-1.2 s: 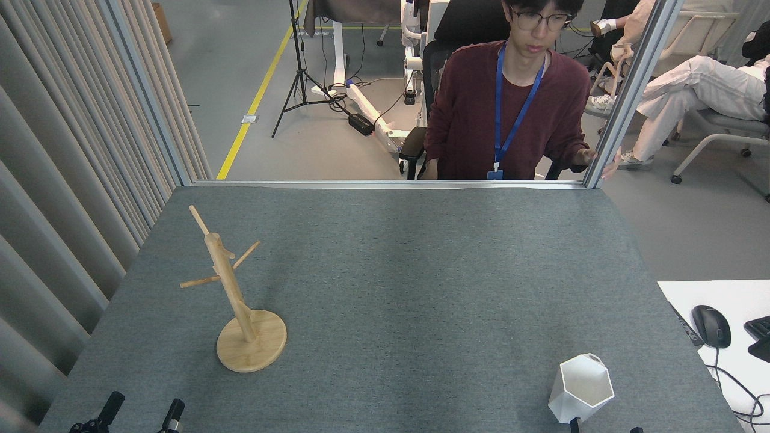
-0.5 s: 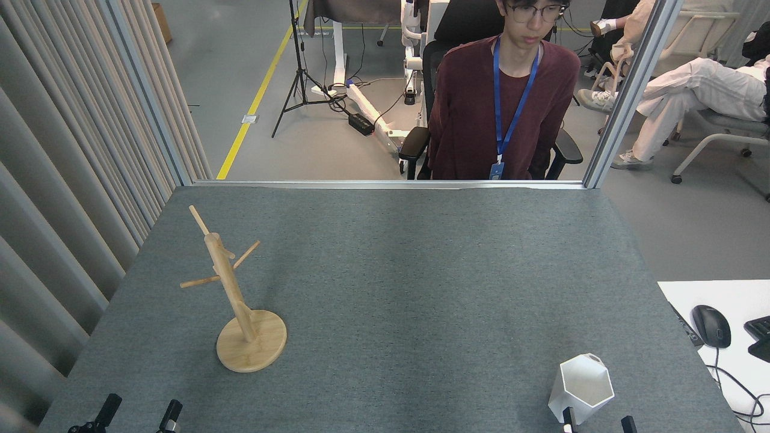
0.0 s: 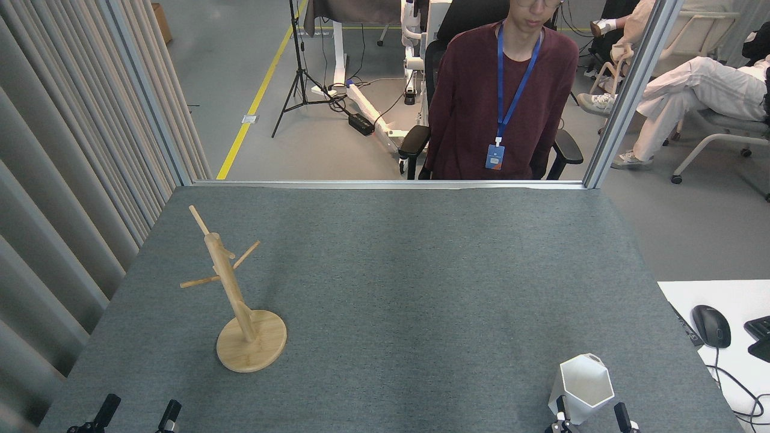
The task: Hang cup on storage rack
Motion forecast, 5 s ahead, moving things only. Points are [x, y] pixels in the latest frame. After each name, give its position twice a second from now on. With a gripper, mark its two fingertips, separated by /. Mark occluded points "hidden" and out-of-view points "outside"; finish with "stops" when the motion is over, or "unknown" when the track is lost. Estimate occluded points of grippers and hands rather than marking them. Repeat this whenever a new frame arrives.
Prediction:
white hexagonal cup: [581, 388] [583, 388] [583, 382] [567, 363] [515, 350] [437, 357] [371, 371] [355, 393] [349, 396] [350, 396] [332, 386]
robot's left gripper: [119, 392]/[174, 397] [110, 394]/[166, 398] [109, 393]/[166, 398] [158, 381]/[210, 391] [265, 375]/[314, 397] [324, 387]/[372, 422] [335, 391]/[384, 427] [333, 389]/[382, 424] [354, 385]/[372, 398] [355, 384]/[373, 396] [350, 375]/[368, 387]
robot's right gripper: [614, 401]/[561, 397] [609, 390]/[557, 386] [589, 377]/[559, 375] [585, 353]/[555, 352] [524, 344]/[493, 348] [432, 344]/[399, 355] [377, 359]/[343, 376] [364, 383]/[329, 403] [373, 390]/[314, 425] [392, 361]/[327, 394] [616, 380]/[558, 368]

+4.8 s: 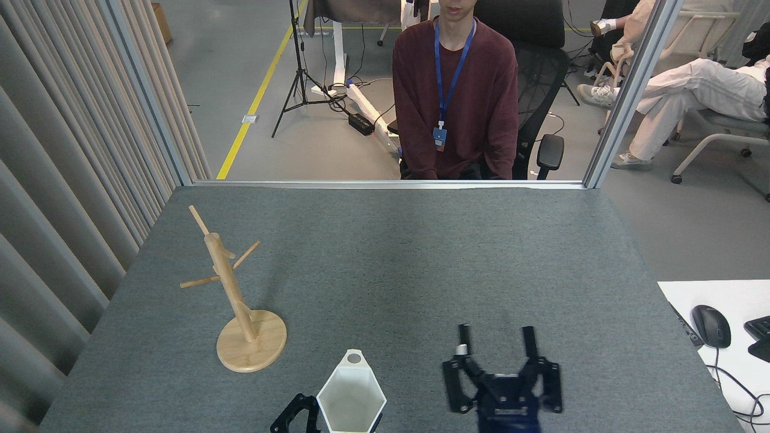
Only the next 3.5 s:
white hexagonal cup: [351, 395] [307, 375] [195, 357] [167, 335] [194, 311] [218, 312] stops
robot's left gripper: [356, 383]/[374, 395] [312, 362]/[331, 372] [191, 348]/[212, 352] [152, 326]/[175, 328] [190, 301]/[210, 304] [198, 301]/[253, 313] [193, 345]/[249, 356] [157, 382]/[214, 386]
robot's right gripper: [523, 324]/[464, 324] [643, 430]/[584, 419] outside/[598, 425] [655, 432]/[596, 424] stops

